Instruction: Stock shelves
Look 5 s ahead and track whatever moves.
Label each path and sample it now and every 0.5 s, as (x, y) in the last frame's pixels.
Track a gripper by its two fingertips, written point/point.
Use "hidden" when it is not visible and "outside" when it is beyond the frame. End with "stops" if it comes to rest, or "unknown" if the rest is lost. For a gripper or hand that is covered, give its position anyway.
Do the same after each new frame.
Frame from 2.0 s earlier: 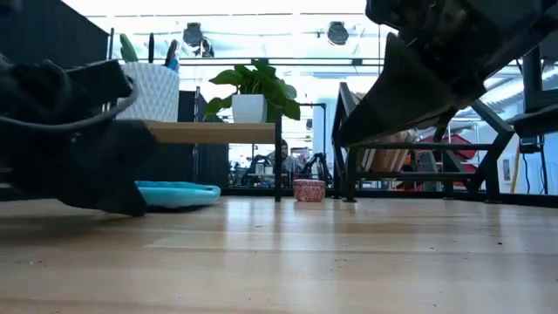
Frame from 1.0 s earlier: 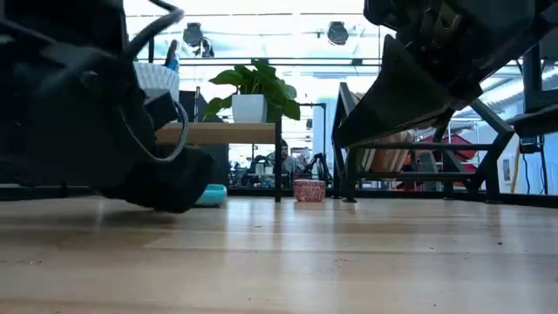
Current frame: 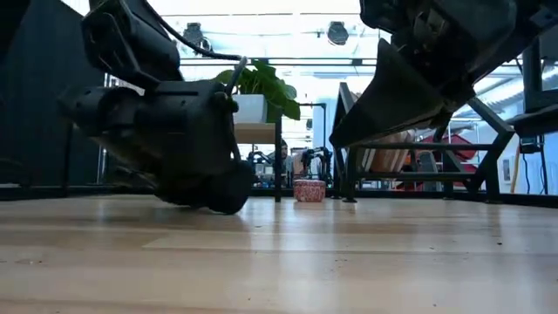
teal tray: hidden hidden hidden (200, 194) (205, 194) (215, 193) (221, 193) (219, 193) (208, 193) (196, 193) (194, 193)
left gripper: (220, 202)/(210, 201) (189, 188)/(180, 187) (158, 174)/(149, 173) (130, 174)/(121, 172) (172, 185)/(163, 184) (202, 186)/(194, 185) (192, 141)/(185, 142) (180, 107)/(174, 109) (177, 107)/(171, 109) (175, 107)/(169, 110) (179, 126)/(172, 128)
right gripper: (330, 140)/(336, 147) (327, 141)/(333, 148) (324, 142)/(330, 149) (322, 143)/(328, 149) (322, 143)/(328, 149) (322, 143)/(328, 149) (290, 137)/(295, 142) (260, 142)/(265, 146) (246, 167)/(251, 169) (232, 192)/(237, 192) (245, 197)/(250, 197)

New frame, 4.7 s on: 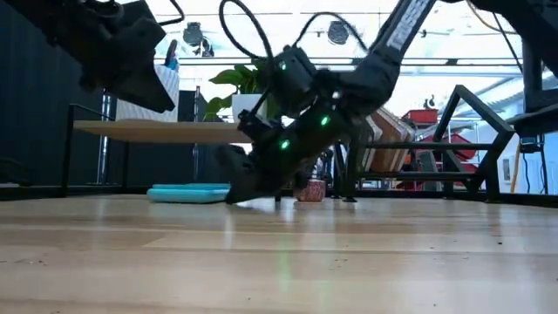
teal tray: (192, 193) (195, 193) (198, 193) (201, 193) (205, 192) (207, 192) hidden (208, 191) stops
left gripper: (174, 107)/(168, 110) (182, 138)/(175, 140) (190, 169)/(181, 170) (197, 200)/(188, 199) (210, 200)/(201, 199) (214, 199)/(205, 198) (221, 197)/(212, 196) (232, 174)/(223, 176) (252, 111)/(243, 121) (232, 101)/(227, 107) (223, 107)/(217, 115)
right gripper: (226, 201)/(231, 201) (257, 194)/(263, 194) (289, 186)/(295, 188) (320, 179)/(326, 182) (321, 180)/(327, 183) (321, 180)/(327, 183) (321, 181)/(327, 185) (318, 168)/(324, 172) (309, 96)/(314, 99) (300, 92)/(304, 93) (302, 148)/(306, 149)

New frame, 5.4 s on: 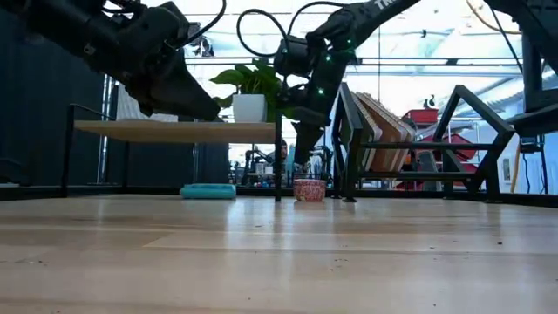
pink speckled pot: (310, 190) (310, 190) (310, 190) (310, 190) (310, 188) (311, 187) (311, 186) (311, 176) (258, 165) (231, 186) (229, 192)
left gripper: (221, 112)/(215, 120) (221, 111)/(215, 119) (221, 110)/(215, 119) (220, 110)/(214, 119) (219, 111)/(212, 120) (217, 112)/(210, 122) (215, 109)/(210, 119) (212, 101)/(208, 112) (193, 51)/(194, 68) (178, 46)/(178, 62) (176, 47)/(175, 64)
right gripper: (296, 163)/(303, 164) (302, 163)/(308, 163) (308, 163)/(313, 162) (307, 173)/(312, 169) (307, 183)/(312, 178) (308, 195)/(314, 190) (309, 198)/(314, 193) (310, 189)/(315, 184) (248, 178)/(256, 175) (221, 200)/(230, 194) (260, 135)/(268, 134)

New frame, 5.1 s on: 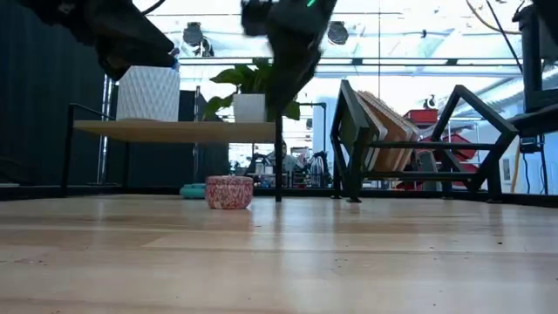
pink speckled pot: (229, 192) (229, 192) (229, 192) (228, 191) (226, 190) (226, 190) (229, 190) (241, 190) (255, 190) stops
left gripper: (176, 47)/(175, 64) (197, 108)/(191, 116) (225, 176)/(204, 179) (253, 194)/(218, 189) (259, 199)/(224, 192) (210, 189)/(194, 186) (202, 192)/(193, 190) (230, 195)/(221, 193) (248, 194)/(239, 193) (241, 165)/(233, 164) (191, 76)/(186, 80)
right gripper: (270, 117)/(277, 118) (322, 110)/(339, 121) (357, 118)/(377, 132) (367, 116)/(386, 129) (372, 122)/(391, 133) (374, 123)/(392, 133) (374, 123)/(393, 134) (375, 127)/(394, 137) (378, 134)/(396, 142) (382, 137)/(399, 146) (377, 132)/(390, 141)

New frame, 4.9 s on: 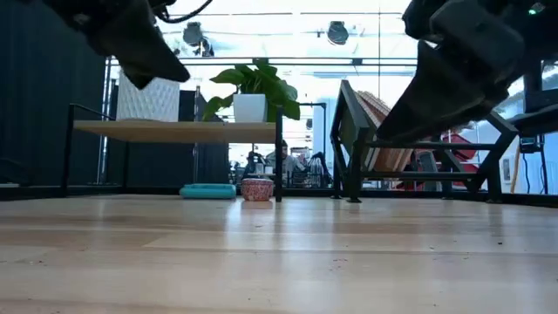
left gripper: (189, 77)/(184, 80) (200, 73)/(195, 77) (211, 72)/(207, 77) (223, 81)/(219, 85) stops
right gripper: (377, 135)/(391, 142) (379, 117)/(388, 134) (381, 93)/(388, 115) (385, 62)/(402, 73) (399, 99)/(414, 104) (507, 127)/(521, 129) outside outside outside outside outside

